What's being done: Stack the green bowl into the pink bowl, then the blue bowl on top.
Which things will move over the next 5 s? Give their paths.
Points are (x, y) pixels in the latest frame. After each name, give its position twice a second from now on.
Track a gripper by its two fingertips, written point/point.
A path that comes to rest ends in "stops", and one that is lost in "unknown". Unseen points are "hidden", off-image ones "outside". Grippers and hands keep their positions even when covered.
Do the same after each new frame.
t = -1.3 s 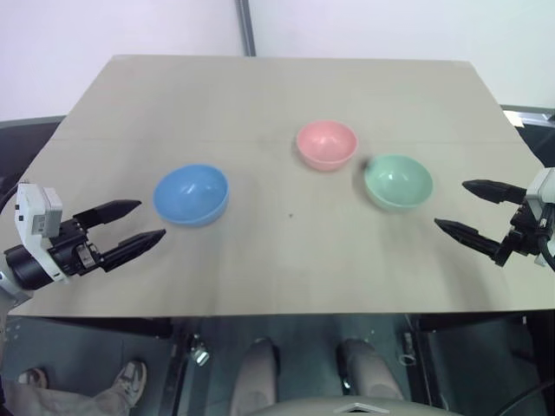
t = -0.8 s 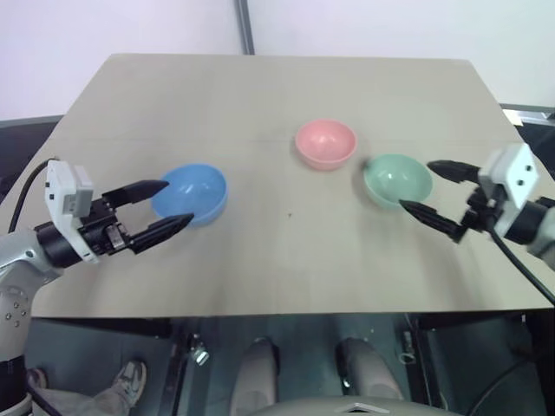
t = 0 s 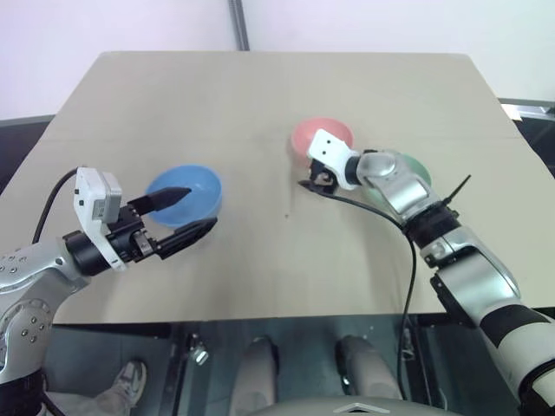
pink bowl: (322, 143) (299, 175) (283, 199) (282, 201) (282, 201) (282, 201) (282, 201) (285, 201) stops
green bowl: (396, 180) (394, 178) (394, 178) (394, 178) (394, 178) (324, 171) (278, 197) (284, 196) stops
blue bowl: (184, 197) (181, 197) (185, 195) (184, 195) (183, 196) (183, 196) (185, 195) (188, 194) (189, 194) (189, 194) (193, 183)
left gripper: (192, 190)/(218, 218) (187, 197)/(213, 225) (188, 195)/(214, 224) (207, 202)/(223, 240) (225, 216)/(229, 264) (215, 216)/(225, 258) (193, 211)/(210, 245) (173, 206)/(199, 235) (172, 205)/(195, 232) (180, 211)/(193, 230) (199, 212)/(204, 220)
right gripper: (316, 159)/(297, 182) (293, 198)/(285, 211) (277, 203)/(271, 230) (329, 190)/(319, 219) (380, 188)/(367, 210) (316, 196)/(307, 212) (274, 182)/(271, 211) (301, 190)/(300, 234) (319, 185)/(314, 234) (324, 179)/(315, 224) (343, 181)/(332, 224)

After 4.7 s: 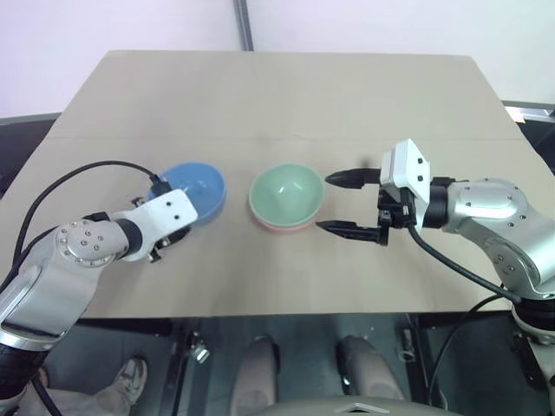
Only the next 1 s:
blue bowl: (189, 194) (213, 178) (262, 166)
left gripper: (182, 214)/(191, 228) (216, 209)/(220, 216) (256, 200)/(260, 206)
right gripper: (324, 179)/(315, 223) (361, 183)/(348, 224) (408, 189)/(389, 227)

